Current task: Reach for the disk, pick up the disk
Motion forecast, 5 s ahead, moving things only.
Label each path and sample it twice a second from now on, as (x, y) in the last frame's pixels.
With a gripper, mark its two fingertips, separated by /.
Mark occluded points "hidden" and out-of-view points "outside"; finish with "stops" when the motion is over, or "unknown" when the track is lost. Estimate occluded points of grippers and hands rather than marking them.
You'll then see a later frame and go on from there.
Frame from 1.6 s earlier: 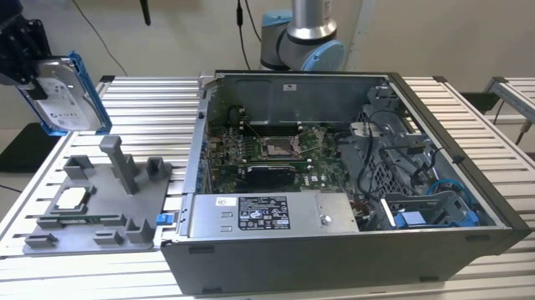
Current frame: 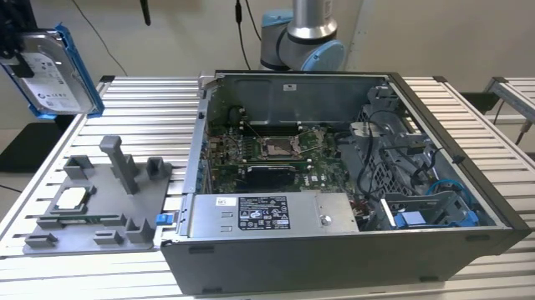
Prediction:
hard disk in blue caddy: (52, 73) (48, 66) (44, 58) (40, 50) (36, 43) (32, 36) (28, 29) (35, 27) (45, 26) (55, 26) (70, 26)
gripper: (40, 83)/(40, 83) (35, 76)/(35, 76) (30, 69)/(30, 69) (25, 61)/(25, 61) (20, 52)/(20, 52) (14, 44)/(14, 44) (9, 36)/(9, 36) (8, 34)/(8, 34) (24, 33)/(24, 33) (41, 33)/(41, 33) (55, 33)/(55, 33)

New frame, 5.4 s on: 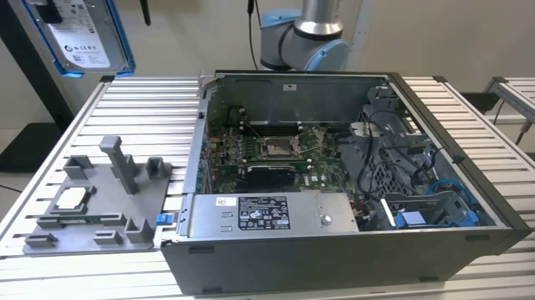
hard disk in blue caddy: (81, 26) (92, 26) (104, 26) (115, 27) (129, 27) (144, 27) (158, 27) (172, 27) (187, 27) (201, 27) (213, 28)
gripper: (66, 33)/(66, 33) (78, 33)/(78, 33) (92, 33)/(92, 33) (103, 33)/(103, 33) (116, 33)/(116, 33) (129, 33)/(129, 33) (143, 33)/(143, 33) (159, 32)/(159, 32) (175, 32)/(175, 32) (189, 32)/(189, 32) (203, 32)/(203, 32)

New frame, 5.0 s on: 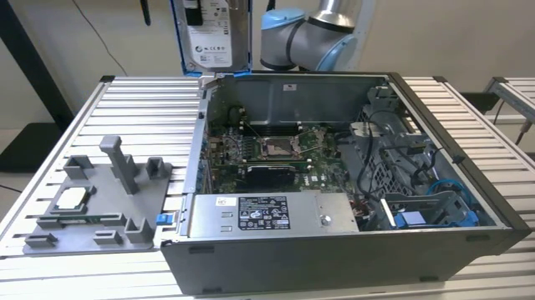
hard disk in blue caddy: (213, 28) (231, 28) (246, 28) (262, 28) (277, 29) (290, 29) (307, 30) (320, 31) (336, 32) (350, 32) (364, 33)
gripper: (203, 32)/(203, 32) (218, 32)/(218, 32) (233, 32)/(233, 32) (249, 33)/(249, 33) (263, 33)/(263, 33) (278, 34)/(278, 34) (293, 34)/(293, 34) (307, 35)/(307, 35) (321, 36)/(321, 36) (335, 36)/(335, 36) (348, 37)/(348, 37)

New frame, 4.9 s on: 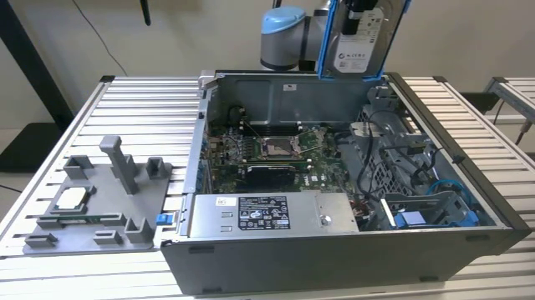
hard disk in blue caddy: (361, 32) (374, 34) (386, 35) (395, 36) (395, 36) (398, 38) (403, 43) (408, 48) (413, 52) (418, 58) (423, 64)
gripper: (346, 37)/(346, 37) (359, 38)/(359, 38) (372, 38)/(372, 38) (380, 39)/(380, 39) (380, 39)/(380, 39) (383, 42)/(383, 42) (387, 46)/(387, 46) (391, 51)/(391, 51) (395, 55)/(395, 55) (398, 60)/(398, 60) (403, 65)/(403, 65)

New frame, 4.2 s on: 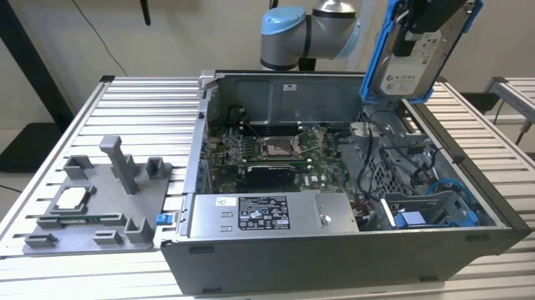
hard disk in blue caddy: (415, 54) (420, 60) (425, 66) (430, 72) (436, 79) (442, 86) (449, 93) (457, 105) (462, 118) (463, 131) (464, 144)
gripper: (396, 57)/(396, 57) (400, 61)/(400, 61) (404, 68)/(404, 68) (410, 76)/(410, 76) (415, 83)/(415, 83) (421, 90)/(421, 90) (427, 99)/(427, 99) (435, 110)/(435, 110) (443, 124)/(443, 124) (449, 141)/(449, 141) (451, 154)/(451, 154)

